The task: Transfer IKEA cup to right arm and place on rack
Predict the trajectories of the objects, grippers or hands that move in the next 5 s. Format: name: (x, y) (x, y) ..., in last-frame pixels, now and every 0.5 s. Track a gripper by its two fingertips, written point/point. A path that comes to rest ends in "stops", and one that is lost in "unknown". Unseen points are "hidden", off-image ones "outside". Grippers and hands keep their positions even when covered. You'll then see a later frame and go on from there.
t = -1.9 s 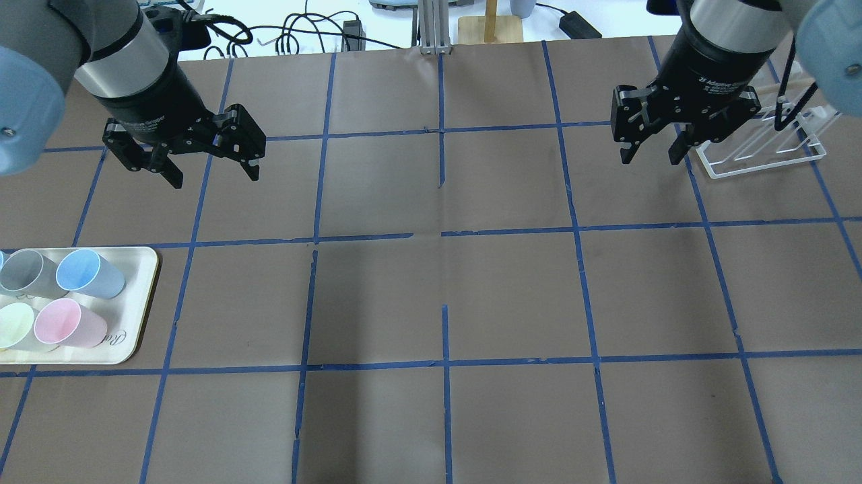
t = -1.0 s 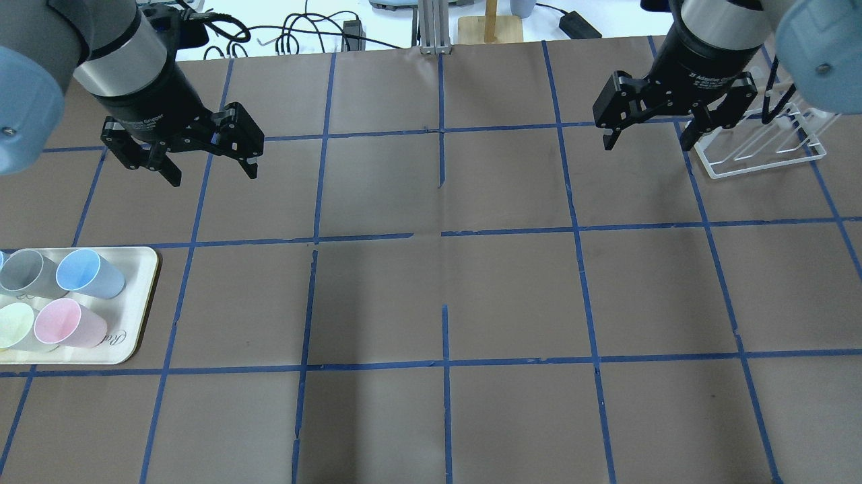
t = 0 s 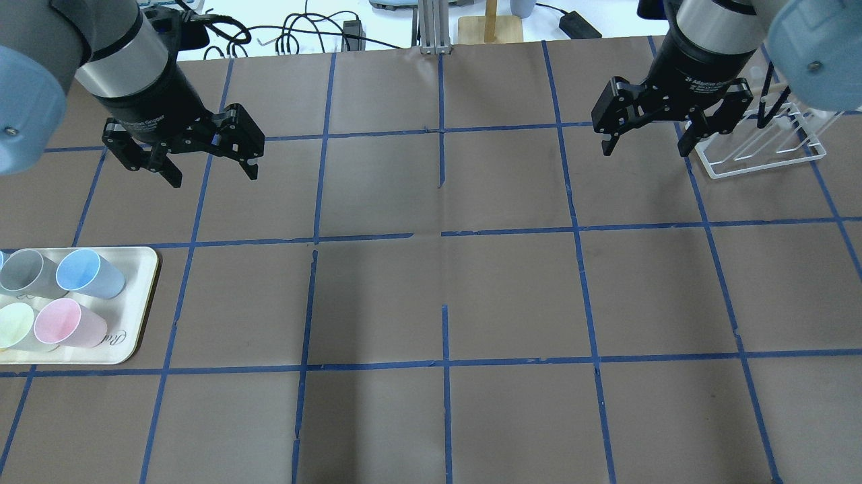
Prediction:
yellow cup: hidden hidden hidden hidden hidden hidden hidden hidden hidden (0, 269) (140, 173)
robot's left gripper: (181, 182)/(251, 175) (130, 184)/(199, 175) outside/(50, 232) outside outside outside outside outside outside outside (121, 169)/(121, 168)
robot's right gripper: (609, 150)/(678, 152) (609, 154)/(679, 156) (607, 154)/(677, 156) (577, 149)/(643, 157) (494, 112)/(546, 147) (460, 96)/(493, 152) (448, 81)/(462, 148) (445, 90)/(455, 153) (447, 85)/(456, 145) (448, 80)/(456, 141) (450, 78)/(458, 140)

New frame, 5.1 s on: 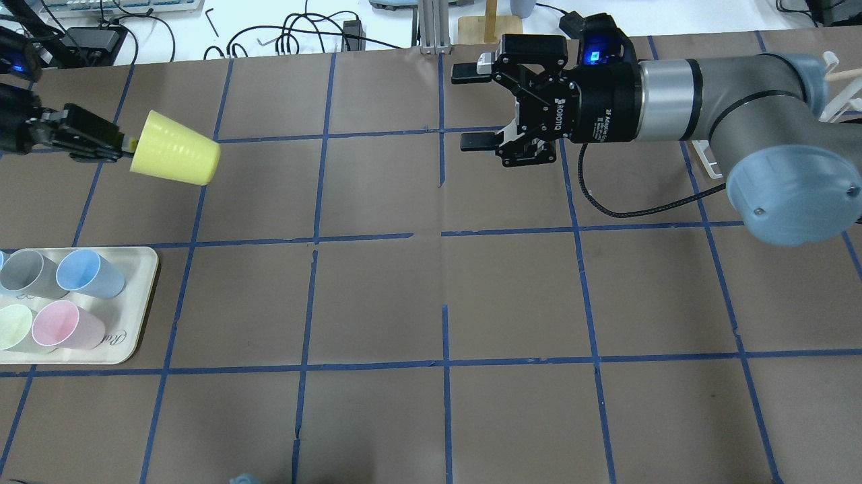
yellow cup: (175, 149) (277, 87) (354, 82) (398, 93) (418, 94) (418, 92) (419, 91) (420, 91) (422, 91) (416, 89) (414, 84)
robot's left gripper: (155, 157)/(156, 156) (260, 107)/(260, 106) (349, 113)/(349, 111) (388, 119)/(388, 116) (400, 124)/(400, 119) stops
robot's right gripper: (452, 78)/(460, 141) (464, 81)/(473, 150) (461, 72)/(471, 148) (455, 70)/(465, 148) (455, 54)/(461, 137) (454, 46)/(457, 130) (451, 42)/(451, 122) (448, 47)/(448, 125) (447, 47)/(446, 124) (436, 57)/(436, 118) (436, 52)/(435, 114)

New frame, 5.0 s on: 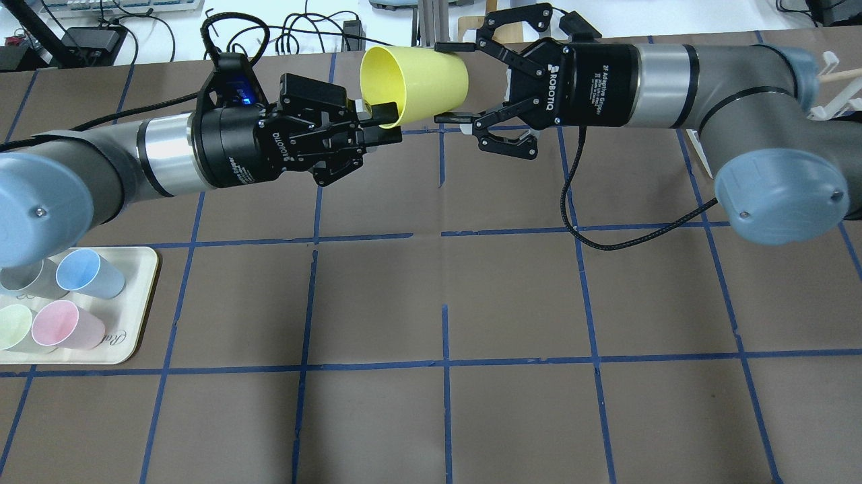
yellow cup: (414, 85) (426, 79) (460, 101) (508, 140) (564, 176) (627, 210) (757, 172) (824, 134) (821, 125) (817, 116) (806, 111)
robot's left gripper: (403, 128)/(401, 116) (396, 127)/(384, 71) (354, 147)/(344, 80) (237, 227)/(265, 177) (225, 223)/(283, 199) (218, 193)/(286, 178) (215, 184)/(283, 172) (213, 189)/(280, 188) (198, 197)/(266, 200) (198, 205)/(266, 205) (201, 209)/(270, 207)
robot's right gripper: (436, 53)/(435, 114) (444, 50)/(443, 111) (469, 42)/(467, 103) (512, 97)/(528, 147) (572, 168)/(606, 197) (667, 175)/(712, 190) (763, 140)/(814, 149) (813, 110)/outside (817, 103)/outside (807, 96)/(853, 100) (798, 89)/(842, 94)

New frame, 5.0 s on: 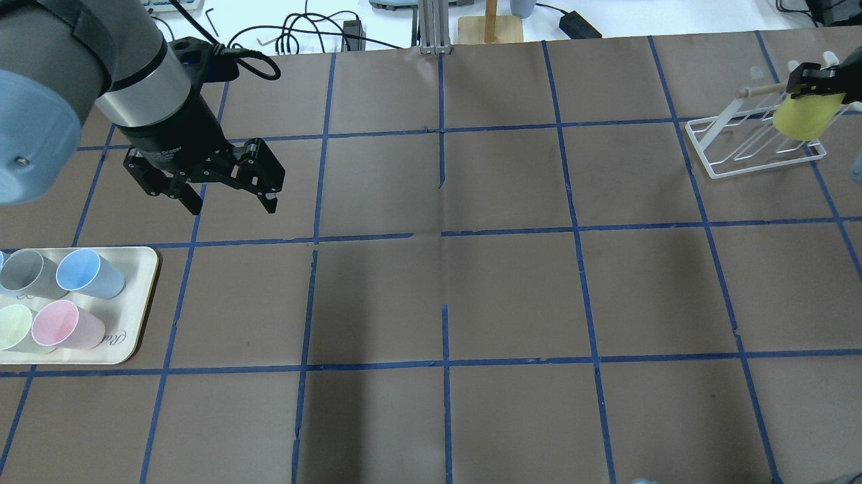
yellow cup: (807, 112) (798, 107) (790, 111) (781, 115) (776, 118) (770, 128) (765, 136) stops
robot's left gripper: (201, 210)/(270, 208) (203, 206)/(272, 203) (205, 207)/(273, 204) (206, 207)/(275, 203) (206, 209)/(274, 205) (205, 208)/(274, 205) (203, 207)/(272, 204) (202, 201)/(271, 198) (203, 179)/(271, 177) stops
robot's right gripper: (798, 90)/(842, 94) (791, 84)/(834, 89) (780, 88)/(821, 93) (772, 95)/(812, 101) (767, 97)/(807, 103) (763, 94)/(821, 102) (771, 96)/(832, 105) (762, 142)/(829, 155) (701, 169)/(773, 184) (627, 196)/(702, 201) (607, 205)/(683, 208)

